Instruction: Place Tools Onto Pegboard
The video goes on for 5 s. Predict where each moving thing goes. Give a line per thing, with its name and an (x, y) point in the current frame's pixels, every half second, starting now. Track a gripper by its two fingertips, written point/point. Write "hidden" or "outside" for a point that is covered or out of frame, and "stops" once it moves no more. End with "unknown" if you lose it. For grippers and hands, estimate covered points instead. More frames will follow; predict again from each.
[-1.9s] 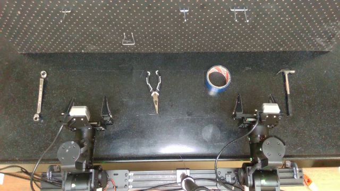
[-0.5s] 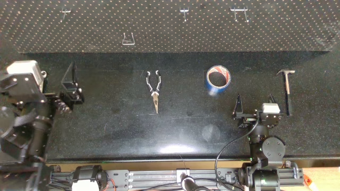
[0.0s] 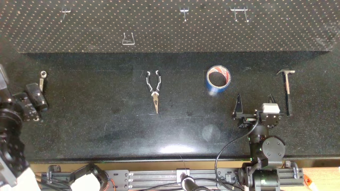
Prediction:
left gripper: (11, 96)/(44, 91) (7, 101)/(40, 97) (7, 105)/(40, 101) (2, 123)/(19, 117) (0, 129)/(10, 124) (0, 112)/(13, 112) (4, 95)/(32, 96) (19, 88)/(45, 89) (24, 89)/(48, 91) (30, 91)/(51, 92) (34, 92)/(50, 93)

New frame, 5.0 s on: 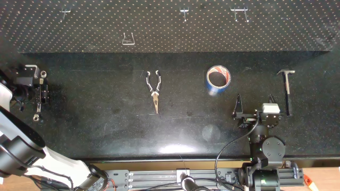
silver ring wrench: (40, 95) (40, 95) (40, 95) (41, 95) (41, 95) (41, 95) (41, 95) (40, 96) (28, 88) (33, 77) (47, 71)
left gripper: (34, 92)/(50, 93) (37, 92)/(47, 93) (39, 92)/(45, 93) (39, 92)/(44, 93) (39, 92)/(44, 93) (39, 92)/(44, 93) (39, 92)/(44, 93) (38, 92)/(43, 93) (26, 86)/(32, 86) (32, 77)/(38, 77) (45, 72)/(51, 72)

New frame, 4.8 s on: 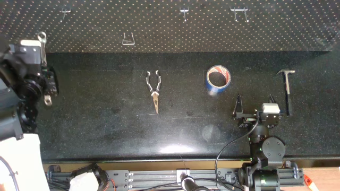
silver ring wrench: (45, 70) (49, 74) (53, 75) (58, 63) (59, 56) (61, 53) (63, 50) (63, 47) (62, 45) (65, 43) (67, 41)
left gripper: (43, 71)/(49, 71) (47, 73)/(53, 73) (51, 74)/(56, 73) (55, 63)/(61, 63) (56, 56)/(62, 56) (58, 53)/(63, 53) (60, 50)/(65, 50) (59, 48)/(64, 48) (59, 46)/(64, 46) (62, 45)/(67, 45) (65, 43)/(70, 43)

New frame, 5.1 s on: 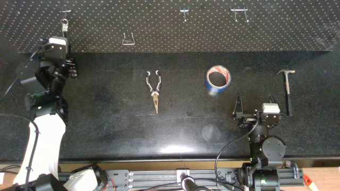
silver ring wrench: (68, 41) (68, 40) (71, 36) (75, 29) stops
left gripper: (65, 43)/(70, 43) (66, 42)/(70, 42) (63, 42)/(76, 42) (56, 45)/(86, 47) (55, 65)/(87, 67) (54, 85)/(89, 87) (70, 89)/(98, 84) (85, 94)/(107, 80) (125, 98)/(144, 90) (134, 93)/(152, 89) (137, 87)/(156, 84)

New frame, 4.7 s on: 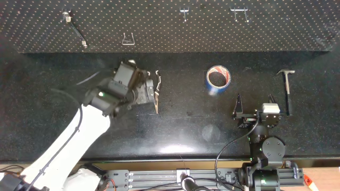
left gripper: (133, 89)/(152, 85) (140, 86)/(159, 83) (146, 83)/(166, 80) (149, 85)/(170, 82) (146, 84)/(167, 82) (146, 84)/(166, 82) (146, 84)/(166, 83) (147, 83)/(163, 82) (148, 83)/(160, 81) stops

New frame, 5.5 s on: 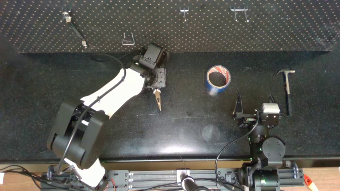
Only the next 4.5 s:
black and white needle-nose pliers: (156, 89) (156, 89) (157, 80) hidden hidden hidden hidden hidden hidden hidden
left gripper: (150, 81)/(161, 80) (150, 81)/(161, 80) (150, 71)/(161, 70) (138, 50)/(148, 51) (125, 30)/(136, 31) (122, 24)/(133, 25) (121, 22)/(132, 22) stops

